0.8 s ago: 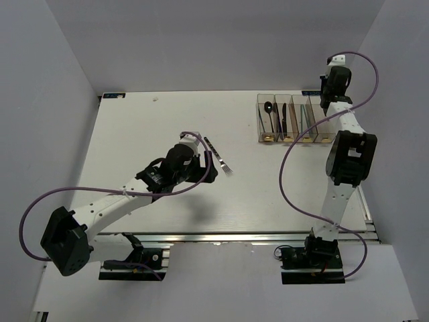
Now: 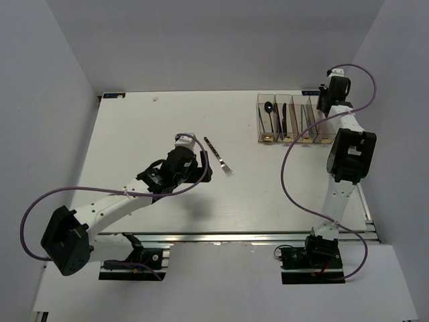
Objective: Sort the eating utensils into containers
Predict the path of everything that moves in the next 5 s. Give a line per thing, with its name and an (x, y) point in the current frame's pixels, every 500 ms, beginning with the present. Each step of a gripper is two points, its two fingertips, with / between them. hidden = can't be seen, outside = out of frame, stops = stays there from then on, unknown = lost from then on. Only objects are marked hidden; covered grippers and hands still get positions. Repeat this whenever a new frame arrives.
black-handled fork: (219, 156) (219, 156) (219, 156) (218, 156) (221, 158) (233, 163) (241, 161) (276, 144) (329, 118) (328, 117) (323, 119)
robot's left gripper: (190, 171)/(211, 171) (189, 159)/(209, 154) (208, 153)/(223, 146) (212, 158)/(218, 155) (215, 165)/(215, 165) (235, 165)/(235, 165) (239, 163)/(242, 163) (200, 162)/(219, 160) (178, 178)/(198, 181) stops
robot's right gripper: (322, 104)/(328, 104) (322, 77)/(342, 83) (293, 131)/(313, 138) (290, 135)/(311, 141) (270, 134)/(286, 138) (240, 139)/(253, 142) (234, 149)/(235, 149) (308, 93)/(310, 93) (334, 94)/(335, 94) (331, 93)/(332, 93) (321, 90)/(341, 92)

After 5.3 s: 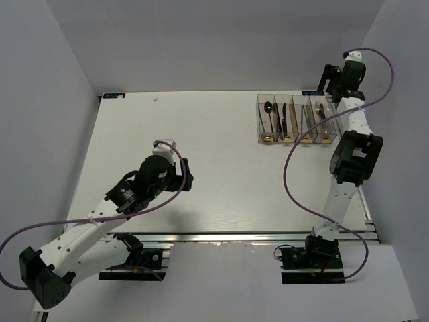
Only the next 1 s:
robot's left gripper: (170, 175)/(191, 177) (119, 142)/(141, 130) (106, 161)/(128, 149)
robot's right gripper: (323, 83)/(343, 87) (302, 93)/(327, 96) (296, 152)/(319, 152)

